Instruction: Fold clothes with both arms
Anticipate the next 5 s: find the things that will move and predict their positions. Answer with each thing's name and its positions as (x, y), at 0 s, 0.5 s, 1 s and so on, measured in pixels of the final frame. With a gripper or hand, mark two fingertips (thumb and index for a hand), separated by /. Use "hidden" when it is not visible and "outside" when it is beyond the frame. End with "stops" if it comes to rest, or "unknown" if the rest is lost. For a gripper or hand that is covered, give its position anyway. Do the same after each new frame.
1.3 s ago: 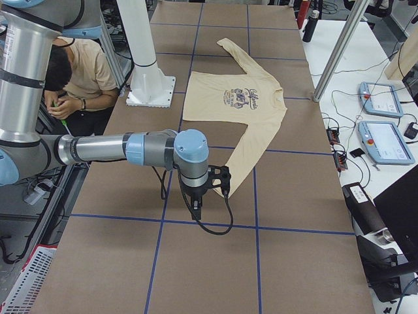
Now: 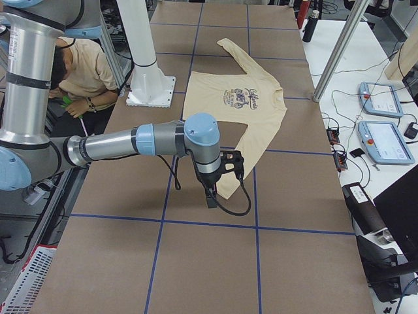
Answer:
robot's right gripper: (211, 183)/(213, 206) (226, 172)/(230, 195) (232, 170)/(239, 192) (230, 166)/(235, 185) (231, 175)/(234, 194) (229, 182)/(231, 199) (226, 186)/(228, 199) (226, 188)/(227, 200) (227, 189)/(228, 200) stops

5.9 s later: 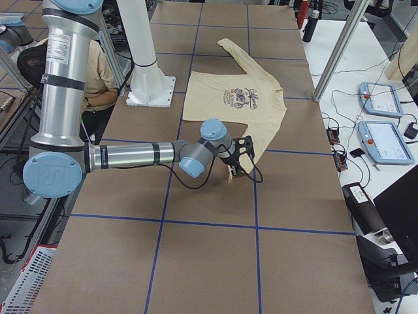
cream long-sleeve shirt: (241, 105) (240, 102) (239, 98) (238, 95) stops
robot's left gripper: outside outside outside outside outside outside outside outside outside (241, 4)/(236, 10) (236, 18)/(231, 23)
robot's right gripper: (240, 170)/(240, 170) (260, 129)/(260, 129) (268, 87)/(268, 88) (275, 66)/(275, 66) (272, 51)/(272, 51) (263, 56)/(263, 56) (263, 54)/(262, 56) (262, 47)/(260, 56) (264, 64)/(263, 73) (259, 89)/(261, 100) (246, 117)/(252, 131)

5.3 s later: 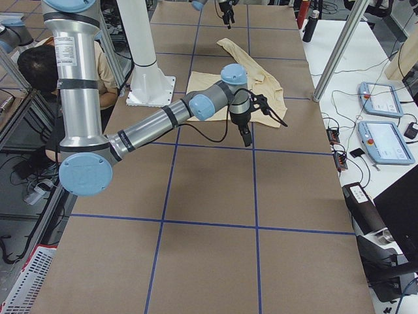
robot's left gripper: (233, 25)/(230, 30) (231, 32)/(228, 36) (229, 36)/(227, 39) (230, 38)/(227, 41) (228, 40)/(226, 43) (228, 41)/(226, 43) (227, 41)/(227, 41) (227, 37)/(227, 37) (240, 38)/(240, 38) (256, 44)/(256, 45) (267, 69)/(267, 69)
robot's right gripper: (241, 130)/(248, 145) (238, 137)/(244, 154) stops

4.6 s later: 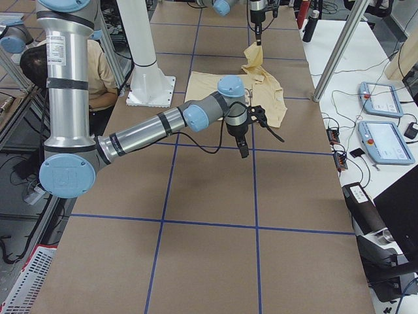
robot's left gripper: (259, 47)/(259, 47) (268, 73)/(268, 73) (263, 92)/(263, 92) (262, 93)/(263, 97) (254, 80)/(255, 88) (240, 61)/(237, 67) (227, 49)/(223, 55) (208, 59)/(205, 66) (195, 66)/(193, 72) (193, 71)/(192, 75) (193, 72)/(192, 75)
robot's right gripper: (238, 140)/(244, 157) (238, 140)/(244, 157) (238, 140)/(244, 156) (239, 139)/(245, 156) (241, 124)/(244, 140) (227, 104)/(228, 119) (207, 99)/(206, 112) (196, 101)/(194, 113) (191, 102)/(188, 113) stops

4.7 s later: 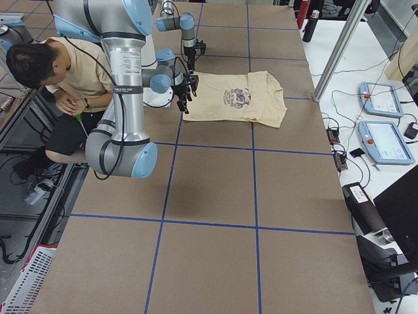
cream long-sleeve shirt: (235, 98) (235, 98) (235, 98) (235, 98) (235, 98) (235, 98) (235, 98) (231, 94) (228, 91) (218, 91) (213, 92)
hand on the left: (74, 103)/(73, 109) (75, 102)/(74, 109) (76, 101)/(75, 108) (75, 102)/(75, 108) (78, 92)/(77, 98) (77, 97)/(76, 103) (76, 102)/(75, 108) (77, 97)/(76, 102) (78, 91)/(78, 97) (77, 96)/(76, 102) (75, 100)/(75, 106)
hand on the right: (71, 104)/(67, 110) (72, 103)/(67, 110) (72, 103)/(67, 109) (72, 103)/(67, 109) (74, 95)/(68, 100) (73, 99)/(68, 105) (72, 104)/(67, 110) (72, 98)/(68, 104) (73, 93)/(68, 99) (72, 98)/(68, 104) (72, 102)/(67, 108)
robot's left gripper: (193, 71)/(192, 75) (193, 73)/(192, 75) (192, 73)/(192, 74) (193, 73)/(193, 74) (192, 73)/(192, 73) (192, 73)/(192, 73) (193, 73)/(192, 73) (192, 72)/(192, 72) (184, 50)/(184, 51) (176, 39)/(176, 39) (184, 48)/(184, 48)
robot's right gripper: (191, 102)/(188, 114) (190, 102)/(188, 114) (190, 105)/(187, 116) (188, 108)/(185, 119) (187, 112)/(184, 122) (186, 116)/(185, 121) (186, 117)/(185, 120) (187, 116)/(187, 116) (185, 99)/(185, 99) (163, 82)/(163, 82) (179, 86)/(179, 86)

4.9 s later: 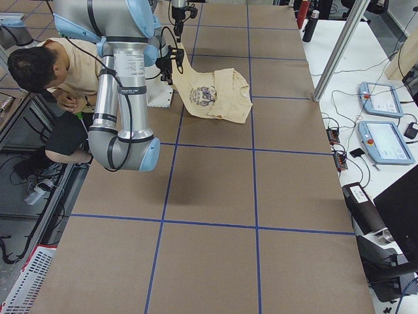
cream long-sleeve shirt: (212, 92) (216, 93) (221, 94) (225, 95) stops
robot's left gripper: (179, 43)/(179, 43) (199, 55)/(199, 55) (216, 52)/(216, 52) (225, 50)/(225, 50) (234, 61)/(234, 61) (238, 68)/(238, 68) (240, 67)/(240, 67) (240, 66)/(240, 68) (241, 60)/(239, 68) (228, 61)/(226, 68) (212, 70)/(210, 76)
robot's right gripper: (171, 84)/(171, 85) (202, 90)/(202, 91) (223, 94)/(223, 94) (230, 95)/(230, 95) (236, 104)/(236, 104) (241, 112)/(241, 112) (244, 112)/(244, 112) (246, 113)/(246, 114) (248, 106)/(247, 115) stops

